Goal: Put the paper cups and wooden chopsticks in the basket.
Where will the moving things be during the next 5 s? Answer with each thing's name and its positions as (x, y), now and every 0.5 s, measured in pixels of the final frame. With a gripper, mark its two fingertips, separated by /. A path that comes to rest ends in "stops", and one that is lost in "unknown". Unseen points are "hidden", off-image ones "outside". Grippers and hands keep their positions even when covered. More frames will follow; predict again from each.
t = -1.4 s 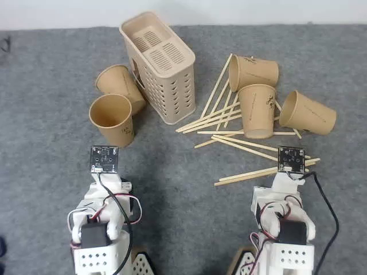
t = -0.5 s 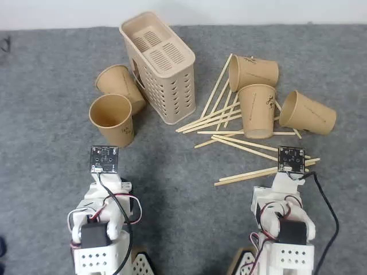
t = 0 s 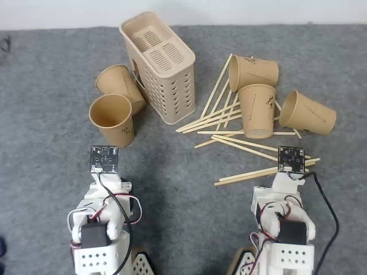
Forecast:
beige plastic basket: (161, 70) (161, 70) (161, 70) (161, 70) (161, 70) (161, 70) (161, 70) (161, 70) (162, 70) (164, 71) (170, 73)
left gripper: (111, 184)/(117, 184) (109, 176)/(115, 175) (107, 167)/(113, 166) (101, 163)/(108, 162) (89, 166)/(96, 164) (91, 168)/(98, 167) (91, 168)/(98, 167) (91, 168)/(98, 167) (97, 169)/(104, 168) stops
right gripper: (267, 190)/(273, 191) (267, 177)/(273, 178) (266, 165)/(273, 164) (268, 157)/(276, 155) (276, 142)/(291, 139) (277, 136)/(298, 128) (221, 87)/(242, 70) (172, 76)/(190, 62) (161, 72)/(179, 59) (166, 73)/(182, 60) (177, 82)/(193, 69)

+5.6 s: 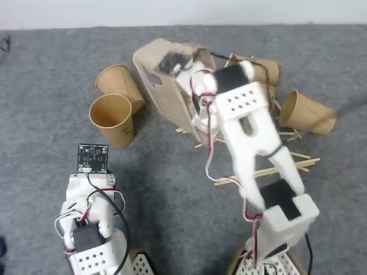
beige plastic basket: (185, 92) (186, 109) (188, 126) (188, 130) (185, 131) (175, 116) (170, 113) (170, 112) stops
brown paper cup: (253, 73) (253, 73) (253, 73) (253, 73) (254, 75) (256, 79) (260, 89) stops
brown paper cup: (257, 111) hidden hidden (248, 116) (248, 119) (250, 124) stops
left gripper: (97, 169)/(104, 168) (97, 169)/(104, 168) (97, 169)/(104, 168) (97, 169)/(104, 168) (97, 169)/(104, 168) (97, 169)/(104, 168) (97, 169)/(104, 168) (92, 159)/(99, 158) (75, 114)/(85, 112) (88, 90)/(106, 87) (98, 110)/(123, 108)
right gripper: (198, 122)/(214, 110) (191, 121)/(208, 106) (183, 120)/(201, 103) (163, 100)/(184, 80) (165, 91)/(187, 71) (198, 88)/(216, 69) (199, 89)/(216, 71) (205, 85)/(222, 69) (215, 90)/(232, 75) (217, 90)/(234, 75) (219, 89)/(236, 74)

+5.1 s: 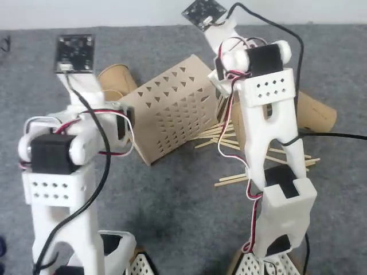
beige plastic basket: (169, 109) (169, 108) (170, 108) (168, 107) (152, 99) (140, 93) (156, 98) (165, 101) stops
brown paper cup: (108, 116) (109, 116) (110, 115) (109, 115) (99, 113) (83, 112) (73, 115) (75, 114) (75, 114) (77, 114) (79, 113)
brown paper cup: (120, 89) (120, 89) (120, 89) (120, 89) (116, 89) (108, 88) (99, 87) (98, 82) stops
left gripper: (100, 116)/(126, 115) (103, 121)/(127, 115) (108, 124)/(128, 115) (111, 118)/(125, 113) (101, 115)/(112, 110) (97, 131)/(109, 129) (111, 163)/(128, 169) (105, 161)/(126, 166) (86, 138)/(106, 133) (84, 132)/(103, 122) (85, 131)/(103, 121)
right gripper: (220, 89)/(236, 74) (225, 86)/(241, 72) (228, 84)/(245, 71) (227, 81)/(243, 68) (221, 73)/(238, 61) (212, 68)/(231, 57) (212, 68)/(231, 57) (208, 78)/(226, 66) (198, 100)/(215, 86) (188, 108)/(206, 95) (191, 114)/(209, 101)

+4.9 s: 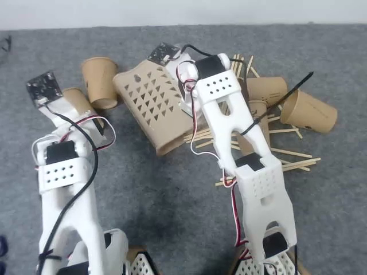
beige plastic basket: (166, 101) (169, 102) (170, 106) (164, 106) (164, 109) (163, 101) (163, 101) (163, 101) (164, 101) (164, 106) (164, 109)
brown paper cup: (79, 113) (79, 113) (81, 112) (81, 112) (76, 116) (52, 132) (39, 182) (40, 219) (42, 236) (43, 233) (43, 230)
brown paper cup: (100, 82) (103, 82) (103, 82) (104, 81) (94, 83) (46, 89) (24, 107) (20, 112) (21, 111) (22, 110) (24, 108)
left gripper: (85, 131)/(103, 121) (85, 131)/(104, 121) (92, 129)/(110, 120) (92, 129)/(110, 120) (92, 129)/(109, 120) (92, 128)/(109, 119) (96, 120)/(112, 112) (113, 100)/(130, 95) (130, 99)/(147, 99) (134, 106)/(153, 107) (136, 118)/(157, 119)
right gripper: (190, 112)/(208, 99) (193, 121)/(211, 109) (192, 132)/(210, 120) (179, 140)/(196, 128) (174, 153)/(190, 140) (169, 172)/(182, 155) (184, 150)/(201, 131) (198, 140)/(215, 122) (206, 146)/(224, 128) (220, 140)/(236, 122) (229, 136)/(245, 119)

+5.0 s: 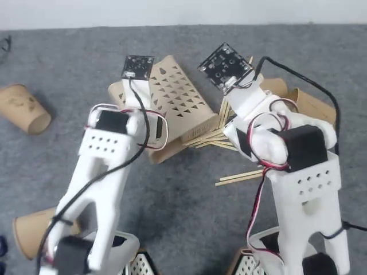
beige plastic basket: (164, 109) (164, 109) (164, 109) (157, 107) (150, 105) (147, 105) (147, 105) (146, 105) (143, 108) (142, 111) (143, 108)
left gripper: (136, 118)/(157, 119) (144, 130)/(167, 130) (160, 140)/(183, 137) (137, 141)/(158, 138) (114, 142)/(133, 138) (113, 132)/(133, 129) (123, 126)/(145, 124) (127, 138)/(146, 137) (125, 152)/(142, 155) (108, 152)/(125, 156) (76, 134)/(93, 132)
right gripper: (229, 136)/(245, 119) (229, 136)/(246, 119) (229, 136)/(246, 119) (229, 136)/(246, 119) (229, 136)/(246, 119) (229, 136)/(246, 119) (229, 136)/(246, 119) (229, 136)/(246, 119) (229, 135)/(246, 117) (220, 128)/(236, 111) (199, 120)/(213, 105)

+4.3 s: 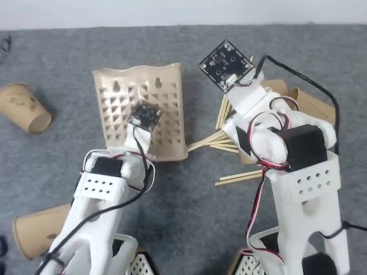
beige plastic basket: (142, 113) (142, 109) (143, 106) (144, 102) (148, 102) (150, 102) (149, 102) (148, 103) (145, 106) (143, 108) (112, 121)
brown paper cup: (252, 137) (253, 139) (253, 142) (254, 144) stops
left gripper: (121, 159)/(137, 166) (89, 142)/(106, 142) (57, 124)/(75, 118) (25, 106)/(44, 95) (29, 101)/(47, 89) (56, 108)/(74, 97) (96, 105)/(110, 98) (115, 96)/(126, 93) (124, 105)/(135, 105) (134, 114)/(144, 116) (101, 132)/(109, 140)
right gripper: (228, 132)/(245, 114) (207, 124)/(222, 108) (186, 115)/(200, 101) (165, 107)/(177, 95) (162, 111)/(174, 99) (160, 109)/(173, 97) (174, 93)/(187, 81) (188, 81)/(201, 69) (190, 77)/(203, 66) (192, 74)/(205, 63) (194, 73)/(207, 61)

